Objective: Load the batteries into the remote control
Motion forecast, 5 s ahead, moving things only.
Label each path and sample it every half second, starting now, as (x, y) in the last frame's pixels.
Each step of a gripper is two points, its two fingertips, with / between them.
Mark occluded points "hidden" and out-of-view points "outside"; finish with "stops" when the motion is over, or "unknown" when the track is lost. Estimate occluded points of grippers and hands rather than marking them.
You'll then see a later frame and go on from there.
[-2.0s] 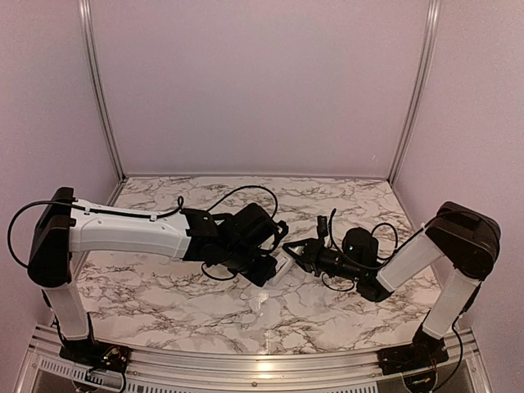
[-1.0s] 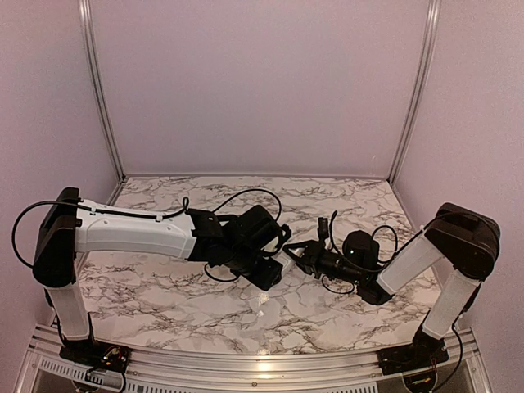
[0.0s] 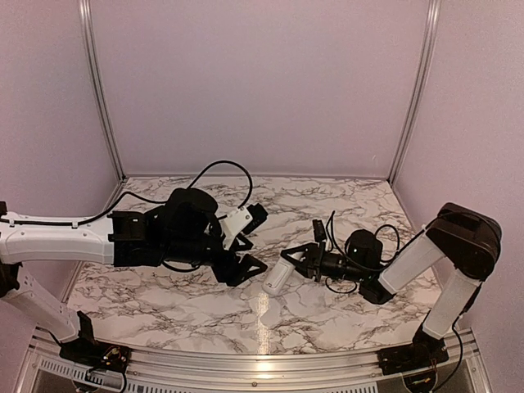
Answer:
white remote control: (280, 274) (277, 279) (277, 283) (275, 283) (276, 283) (276, 286) stops
robot's left gripper: (251, 247)/(266, 268) (254, 277)/(255, 297) (263, 289)/(263, 302) (271, 291)/(270, 305) (274, 292)/(273, 307) (273, 293)/(272, 307) (271, 292)/(270, 307) (269, 292)/(269, 300) (271, 289)/(271, 295) (272, 291)/(272, 299) (273, 295)/(272, 302)
robot's right gripper: (282, 253)/(283, 256) (276, 255)/(277, 259) (274, 260)/(275, 263) (273, 262)/(274, 265) (273, 261)/(273, 265) (274, 262)/(274, 266) (274, 262)/(274, 266) (273, 263)/(274, 267) (274, 262)/(274, 266) (275, 263)/(276, 267) (275, 266)/(276, 270)

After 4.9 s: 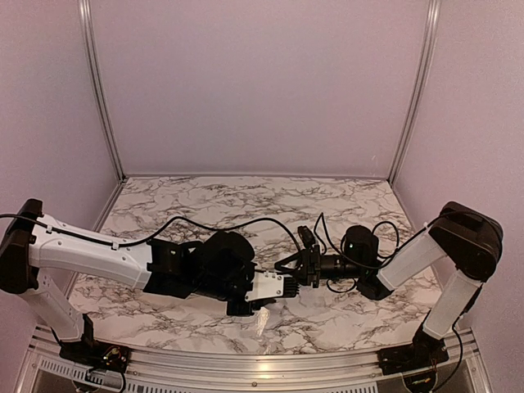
white remote control: (278, 289) (278, 290) (278, 290) (278, 286) (278, 286) (277, 285) (277, 285) (277, 286) (277, 286) (278, 275) (281, 252)
robot's left gripper: (273, 294)/(273, 301) (271, 300)/(271, 304) (269, 295)/(268, 305) (257, 282)/(257, 307) (265, 290)/(263, 313) (273, 291)/(271, 311) (275, 298)/(273, 309) (275, 301)/(274, 310) (274, 289)/(272, 313) (247, 236)/(270, 271) (261, 247)/(287, 269)
robot's right gripper: (275, 266)/(276, 269) (275, 268)/(275, 271) (275, 268)/(276, 272) (274, 262)/(274, 266) (274, 262)/(274, 266) (274, 263)/(274, 267) (274, 263)/(274, 267) (274, 263)/(274, 268) (274, 265)/(274, 269) (276, 255)/(277, 258) (279, 228)/(281, 230)

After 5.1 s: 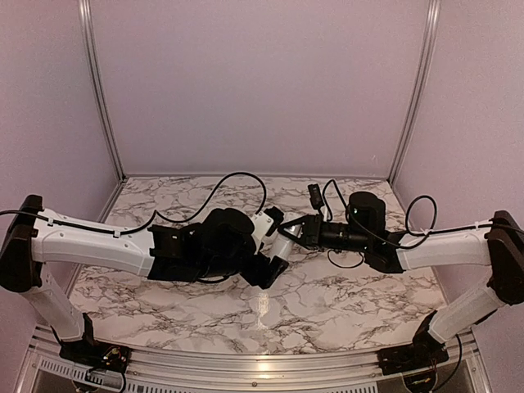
white remote control: (281, 248) (282, 246) (278, 242) (280, 232) (283, 227) (279, 228) (271, 241) (273, 275) (272, 283) (270, 286) (268, 287)
robot's left gripper: (262, 246)/(287, 266) (268, 251)/(288, 264) (264, 251)/(279, 261) (276, 244)/(283, 257) (279, 242)/(283, 257) (264, 229)/(272, 249) (201, 199)/(223, 203) (176, 220)/(203, 214) (174, 224)/(201, 219) (171, 227)/(198, 222) (172, 232)/(199, 227)
robot's right gripper: (279, 228)/(281, 230) (277, 229)/(280, 231) (279, 220)/(286, 225) (290, 209)/(287, 201) (286, 220)/(279, 210) (280, 215)/(275, 207) (262, 229)/(268, 224) (256, 270)/(266, 261) (257, 283)/(266, 272) (253, 286)/(262, 276) (249, 290)/(260, 277)

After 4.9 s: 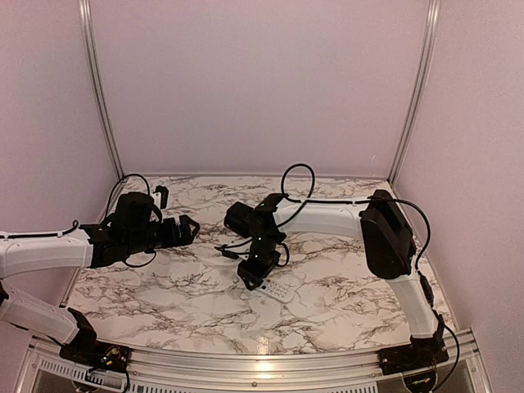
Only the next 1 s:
robot's left gripper: (171, 231)/(198, 226) (180, 223)/(207, 219) (184, 194)/(210, 189)
robot's right gripper: (250, 290)/(261, 278) (242, 289)/(257, 273) (270, 226)/(289, 219)

